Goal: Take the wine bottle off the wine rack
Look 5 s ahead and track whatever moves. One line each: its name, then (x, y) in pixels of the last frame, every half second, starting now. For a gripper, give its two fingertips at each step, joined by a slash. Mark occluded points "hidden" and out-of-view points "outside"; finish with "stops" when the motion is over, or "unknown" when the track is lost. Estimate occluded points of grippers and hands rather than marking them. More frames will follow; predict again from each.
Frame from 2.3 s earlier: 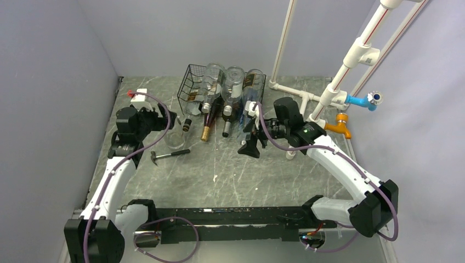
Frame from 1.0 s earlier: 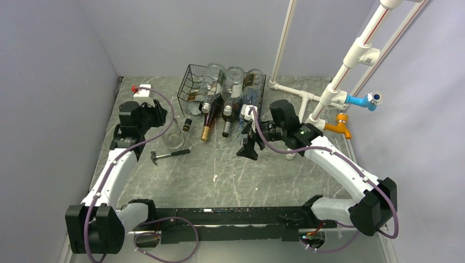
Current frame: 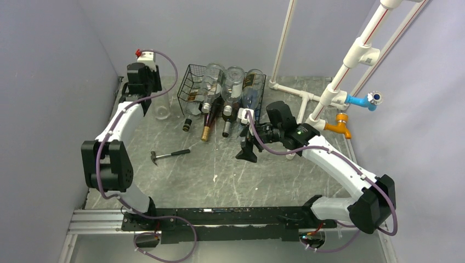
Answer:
clear glass bottle with dark stopper: (158, 98) (144, 91) (139, 91) stops
robot's left gripper: (152, 79)/(158, 79) (137, 72)/(143, 71) (131, 72)/(137, 71) (115, 64)/(136, 58) (121, 88)/(141, 80) (149, 112)/(164, 105) (172, 123)/(185, 118) (182, 121)/(198, 119) (190, 113)/(203, 110) (198, 100)/(213, 98) (196, 100)/(214, 100)

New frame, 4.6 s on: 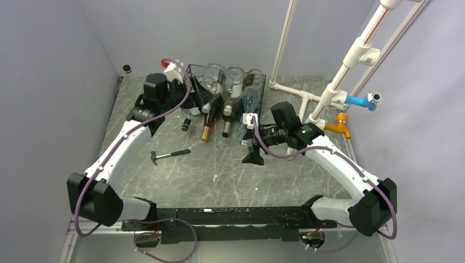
clear labelled bottle with silver cap: (211, 85) (211, 85) (211, 85) (210, 84) (210, 84) (209, 84) (207, 85) (204, 86) (201, 88) (198, 91) (195, 96)
robot's left gripper: (199, 98)/(214, 96) (195, 102)/(213, 101) (200, 99)/(215, 99) (204, 99)/(216, 100) (205, 100)/(216, 100) (206, 100)/(216, 100) (207, 102)/(212, 102) (202, 105)/(208, 105) (199, 108)/(205, 108) (197, 109)/(203, 108) (193, 115)/(199, 115)

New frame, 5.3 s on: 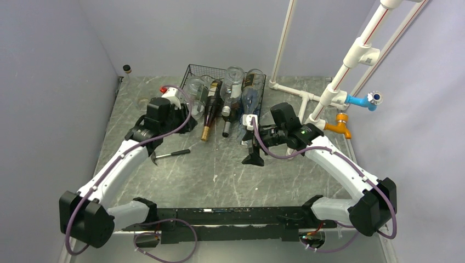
clear labelled bottle with silver cap: (194, 100) (200, 118) (202, 138) (211, 154) (218, 166) (221, 171) (222, 174) (223, 176) (224, 175) (226, 173) (228, 172)
robot's left gripper: (190, 122)/(197, 122) (190, 141)/(196, 142) (191, 159)/(197, 160) (197, 173)/(202, 174) (204, 182)/(209, 183) (208, 184)/(213, 185) (209, 185)/(214, 186) (208, 186)/(213, 188) (210, 185)/(217, 187) (212, 183)/(221, 185) (216, 179)/(225, 181)
robot's right gripper: (242, 162)/(242, 140) (242, 164)/(241, 141) (243, 165)/(241, 143) (244, 168)/(241, 145) (245, 174)/(240, 152) (243, 179)/(238, 157) (241, 178)/(236, 156) stops

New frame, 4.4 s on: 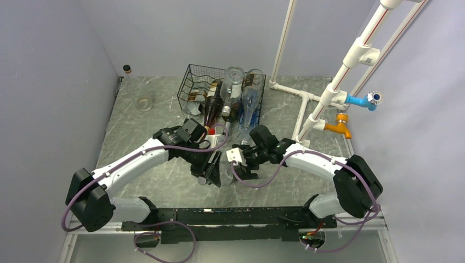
robot's left gripper: (212, 183)/(220, 185) (215, 179)/(224, 182) (218, 177)/(226, 180) (221, 174)/(230, 177) (222, 174)/(230, 177) (221, 172)/(229, 176) (216, 162)/(225, 171) (219, 150)/(229, 165) (216, 143)/(229, 160) (220, 144)/(232, 163) (227, 144)/(238, 164)
robot's right gripper: (239, 179)/(234, 159) (239, 178)/(234, 159) (239, 179)/(234, 159) (241, 180)/(236, 161) (244, 182)/(239, 163) (246, 183)/(240, 163) (249, 181)/(244, 162) stops

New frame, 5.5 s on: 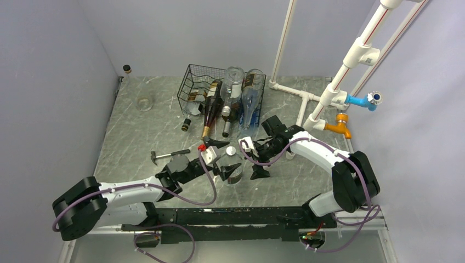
clear labelled bottle with silver cap: (232, 167) (232, 167) (232, 165) (228, 166) (214, 164) (196, 156) (186, 146) (175, 138) (166, 131) (155, 121) (148, 114)
robot's left gripper: (230, 143)/(241, 163) (228, 143)/(240, 160) (234, 151)/(237, 156) (230, 152)/(234, 158) (215, 147)/(219, 152) (196, 138)/(201, 142) (184, 128)/(190, 131) (170, 118)/(177, 119) (157, 112)/(163, 112) (145, 105)/(152, 105) (133, 99)/(140, 98)

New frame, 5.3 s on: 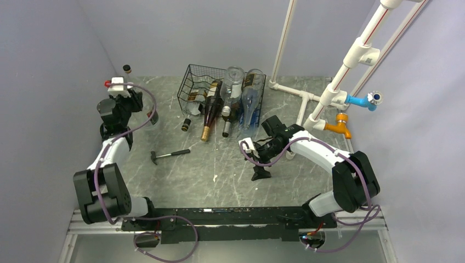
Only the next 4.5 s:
clear labelled bottle with silver cap: (145, 110) (152, 99) (158, 94) stops
white pipe frame with blue and orange taps: (333, 86) (333, 86) (333, 86) (333, 86) (333, 86) (333, 86) (335, 86) (337, 86) (340, 86) (347, 86)
robot's left gripper: (134, 92)/(140, 92) (142, 80)/(148, 81) (153, 75)/(159, 76) (155, 75)/(161, 76) (150, 74)/(163, 77) (134, 71)/(157, 74) (129, 99)/(150, 95) (155, 118)/(170, 115) (177, 124)/(190, 121) (185, 118)/(198, 118)
robot's right gripper: (252, 180)/(245, 160) (252, 180)/(245, 160) (251, 180)/(245, 161) (251, 181)/(244, 162) (251, 181)/(244, 162) (252, 182)/(245, 162) (255, 180)/(248, 160) (263, 177)/(259, 154) (274, 180)/(274, 158) (274, 180)/(274, 158)

